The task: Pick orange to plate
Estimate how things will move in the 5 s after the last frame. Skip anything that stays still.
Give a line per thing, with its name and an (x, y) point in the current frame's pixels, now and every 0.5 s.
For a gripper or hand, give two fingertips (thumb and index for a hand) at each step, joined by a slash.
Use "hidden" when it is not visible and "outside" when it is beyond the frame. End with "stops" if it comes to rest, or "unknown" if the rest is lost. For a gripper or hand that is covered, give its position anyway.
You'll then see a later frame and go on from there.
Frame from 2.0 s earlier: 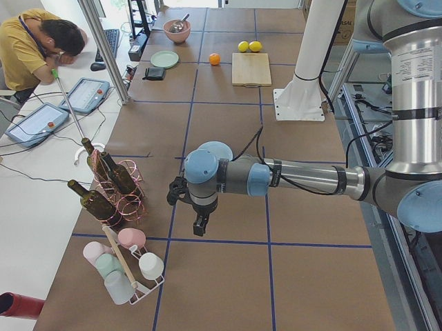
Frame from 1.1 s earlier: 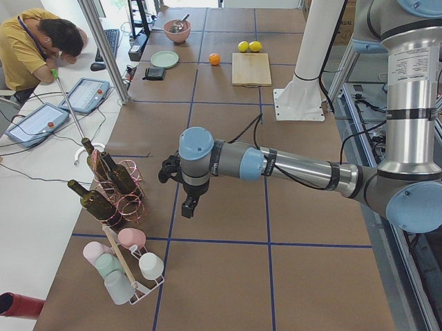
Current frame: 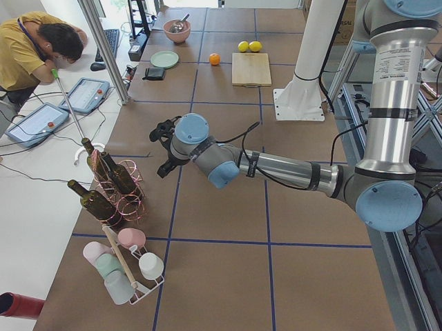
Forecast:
light blue plate: (213, 157) (213, 157) (213, 157) (213, 157) (211, 152) (206, 138) (200, 124) (201, 115) (206, 108) (211, 102) (211, 101)
robot's left gripper: (166, 172)/(184, 157) (180, 170)/(192, 154) (196, 172)/(198, 160) (204, 174)/(205, 165) (206, 175)/(207, 170) (207, 166)/(207, 165) (201, 140)/(201, 140) (199, 119)/(199, 118) (209, 113)/(209, 113) (210, 115)/(210, 108) (196, 121)/(201, 108)

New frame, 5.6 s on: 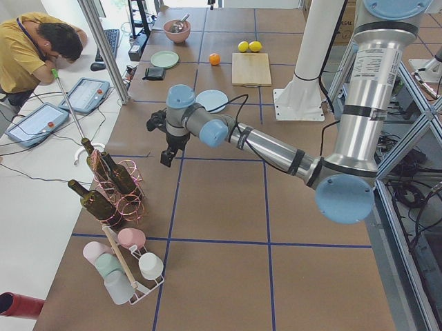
orange: (215, 59) (215, 59) (215, 59) (215, 59) (215, 59) (214, 60) (213, 60) (210, 68) (208, 84) (208, 95) (209, 96)
robot's left gripper: (169, 165)/(182, 150) (182, 227)/(193, 204) (198, 247)/(206, 221) (197, 245)/(205, 220) (197, 244)/(205, 219) (196, 244)/(204, 218) stops
robot's right gripper: (214, 16)/(211, 11) (211, 27)/(208, 21) (218, 42)/(214, 36) (217, 56)/(214, 50) (218, 62)/(215, 56) (219, 68)/(216, 61) (217, 69)/(214, 63) (212, 77)/(211, 71) (207, 97)/(208, 89) (209, 105)/(210, 97) (211, 107)/(212, 99)

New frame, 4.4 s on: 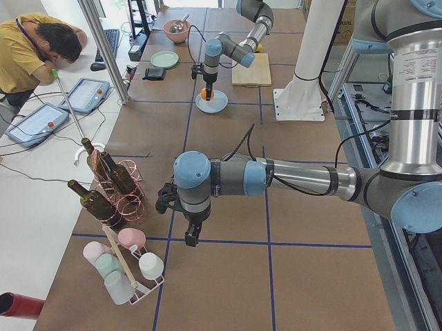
hand on the left: (51, 58)/(55, 59) (51, 58)/(55, 59) (51, 58)/(55, 59) (50, 56)/(54, 56) (48, 50)/(54, 48) (48, 48)/(54, 45) (48, 45)/(54, 43) (48, 44)/(54, 42) (48, 45)/(54, 43) stops
hand on the right: (65, 57)/(62, 59) (65, 57)/(62, 59) (65, 57)/(62, 59) (64, 56)/(61, 59) (60, 53)/(57, 58) (59, 48)/(55, 53) (57, 43)/(53, 47) stops
robot's right gripper: (209, 103)/(209, 95) (211, 107)/(212, 99) (211, 107)/(212, 97) (200, 86)/(200, 78) (197, 45)/(193, 38) (205, 17)/(200, 11) (217, 10)/(215, 4) (227, 12)/(225, 7) stops

